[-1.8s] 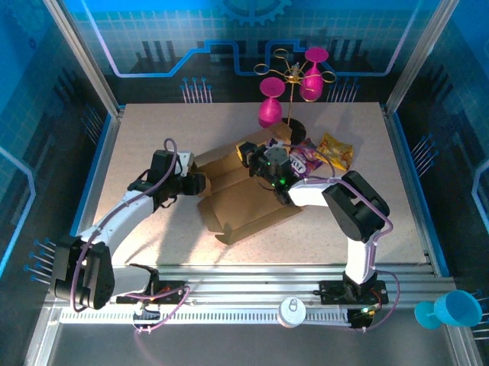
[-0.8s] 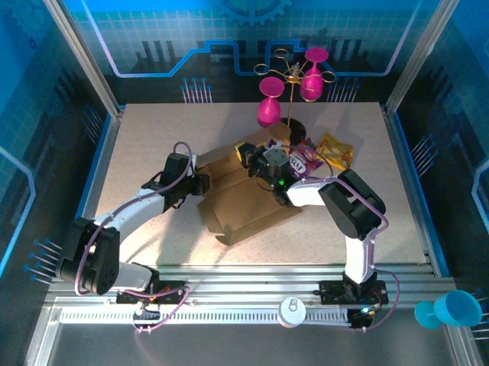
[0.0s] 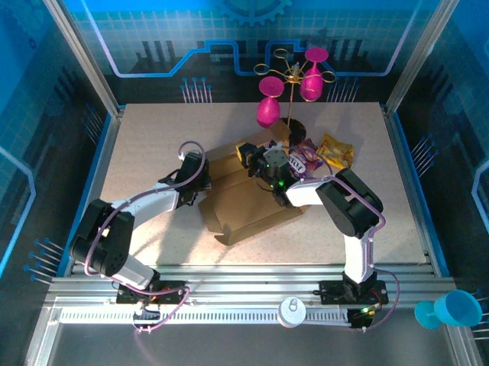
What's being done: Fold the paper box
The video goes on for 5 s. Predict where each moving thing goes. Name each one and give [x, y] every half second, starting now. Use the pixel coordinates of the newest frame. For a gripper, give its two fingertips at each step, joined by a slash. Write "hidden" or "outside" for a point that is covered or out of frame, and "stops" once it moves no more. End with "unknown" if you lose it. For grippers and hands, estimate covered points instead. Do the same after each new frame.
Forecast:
brown cardboard box: [248, 185] [248, 183] [247, 182] [245, 181] [242, 181] [237, 185] [238, 183] [242, 180] [244, 176] [245, 171] [246, 164]
robot's left gripper: [197, 178]/[203, 177] [199, 175]/[200, 175] [199, 171]/[203, 170] [197, 171]/[199, 171] [192, 168]/[194, 168] [185, 163]/[187, 163] [188, 154]/[190, 154] [191, 151]/[192, 151] [191, 150]/[193, 150] [189, 139]/[191, 139] [187, 138]/[189, 138]
robot's right gripper: [238, 147]/[238, 147] [239, 145]/[239, 146] [240, 144]/[240, 144] [239, 144]/[239, 146] [246, 130]/[248, 145] [277, 128]/[282, 140] [278, 117]/[286, 128] [276, 121]/[283, 129] [277, 118]/[277, 118] [292, 112]/[299, 120] [293, 137]/[304, 145]

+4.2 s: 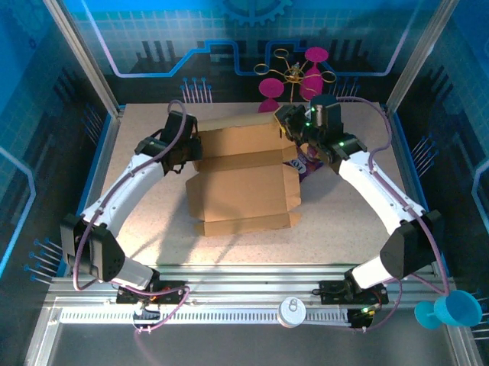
brown cardboard box: [244, 175] [245, 168] [246, 162] [247, 161] [248, 160] [249, 159] [249, 153] [252, 152] [255, 153] [256, 153] [256, 149]
robot's left gripper: [191, 148]/[193, 148] [188, 139]/[190, 138] [187, 139]/[188, 139] [187, 141]/[188, 141] [190, 139]/[192, 139] [190, 138]/[191, 138] [187, 138]/[189, 137] [190, 134]/[191, 133] [193, 137]/[195, 137] [194, 138]/[196, 138] [198, 134]/[199, 133]
robot's right gripper: [276, 114]/[279, 121] [298, 124]/[306, 131] [291, 140]/[301, 146] [292, 137]/[294, 139] [276, 138]/[285, 141] [268, 138]/[283, 141] [275, 123]/[291, 126] [314, 102]/[329, 101] [305, 98]/[315, 95] [303, 97]/[304, 97] [282, 102]/[282, 102]

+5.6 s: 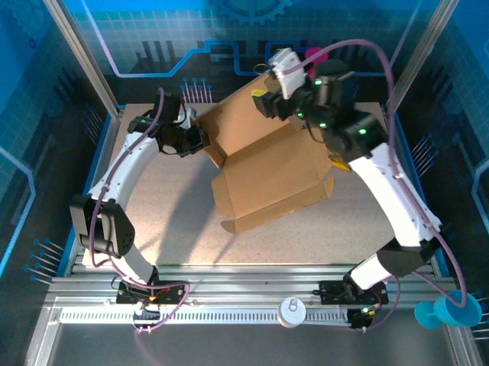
robot's left gripper: [208, 145]/[209, 145] [216, 145]/[217, 144] [216, 147]/[217, 147] [210, 151]/[211, 150] [207, 150]/[209, 149] [204, 147]/[205, 147] [197, 144]/[198, 144] [194, 146]/[195, 145] [194, 144]/[196, 144] [196, 146]/[198, 145] [198, 145]/[200, 144]
robot's right gripper: [255, 92]/[273, 76] [305, 68]/[316, 64] [288, 93]/[300, 83] [277, 111]/[287, 101] [277, 109]/[289, 97] [281, 99]/[282, 98] [277, 97]/[278, 96] [274, 101]/[275, 100] [277, 100]/[278, 99] [279, 101]/[280, 100] [283, 103]/[285, 102]

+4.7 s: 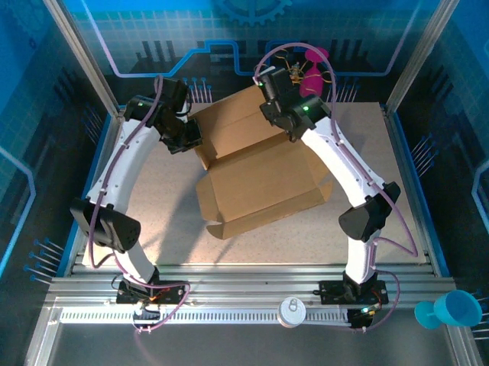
brown cardboard box: [258, 160] [261, 157] [263, 156] [265, 154] [265, 151] [266, 149] [264, 148] [261, 148] [256, 140] [253, 135] [255, 129]
robot's right gripper: [280, 102]/[281, 102] [285, 104]/[290, 102] [288, 102]/[289, 101] [287, 102]/[292, 100] [279, 96]/[296, 89] [289, 91]/[291, 91] [290, 91]/[291, 91] [290, 98]/[315, 93] [314, 155]/[333, 160] [297, 166]/[311, 174] [297, 160]/[297, 161]

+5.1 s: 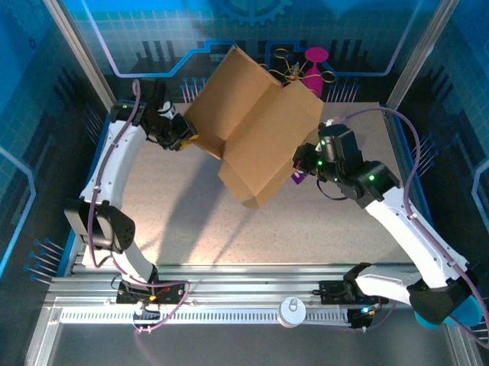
brown cardboard box: [255, 127] [255, 146] [277, 149] [260, 162] [248, 178] [238, 192] [235, 198] [235, 193] [237, 191] [236, 188] [235, 180]
pink plastic goblet: [271, 102] [276, 100] [275, 98] [261, 111] [230, 112] [203, 114] [186, 119] [177, 121] [166, 124] [151, 128] [135, 134]
robot's left gripper: [190, 142]/[196, 137] [187, 156]/[197, 143] [169, 136]/[179, 123] [172, 137]/[181, 125] [163, 138]/[172, 126] [165, 144]/[174, 133] [169, 150]/[175, 136] [181, 155]/[183, 140] [179, 165]/[178, 147] [197, 162]/[193, 149] [197, 154]/[197, 154]
robot's right gripper: [297, 154]/[297, 155] [295, 152]/[296, 152] [298, 153]/[299, 153] [300, 165]/[300, 165] [299, 166]/[300, 166] [253, 147]/[253, 147] [234, 151]/[234, 151] [234, 150]/[234, 149] [236, 147]/[236, 147] [236, 147]/[236, 146] [235, 156]/[241, 138]

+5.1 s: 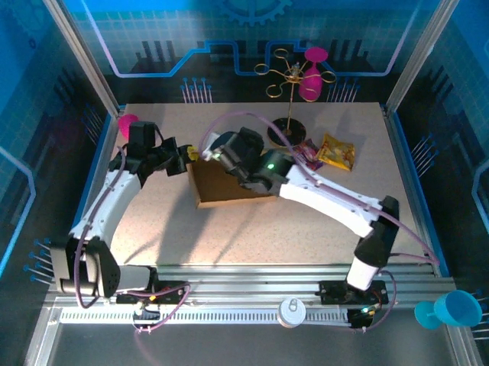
brown cardboard box: [235, 178] [236, 182] [236, 183] [237, 181] [242, 182] [253, 186] stops
pink plastic goblet: [132, 135] [133, 135] [144, 131] [155, 128] [155, 127] [149, 130] [138, 133] [135, 135] [139, 133] [147, 131] [151, 130]
robot's left gripper: [197, 154]/[197, 153] [196, 159]/[196, 159] [197, 161]/[196, 160] [197, 159]/[197, 158] [198, 163]/[197, 153] [188, 157]/[188, 141] [204, 167]/[206, 152] [203, 171]/[204, 155] [209, 174]/[209, 158] [213, 169]/[212, 157] [213, 171]/[213, 165]
robot's right gripper: [236, 157]/[246, 136] [297, 137]/[315, 138] [274, 167]/[282, 184] [255, 156]/[257, 167] [257, 156]/[257, 156] [266, 153]/[266, 153] [266, 153]/[266, 153] [264, 152]/[264, 152] [263, 151]/[263, 151] [263, 151]/[263, 151] [263, 155]/[263, 156]

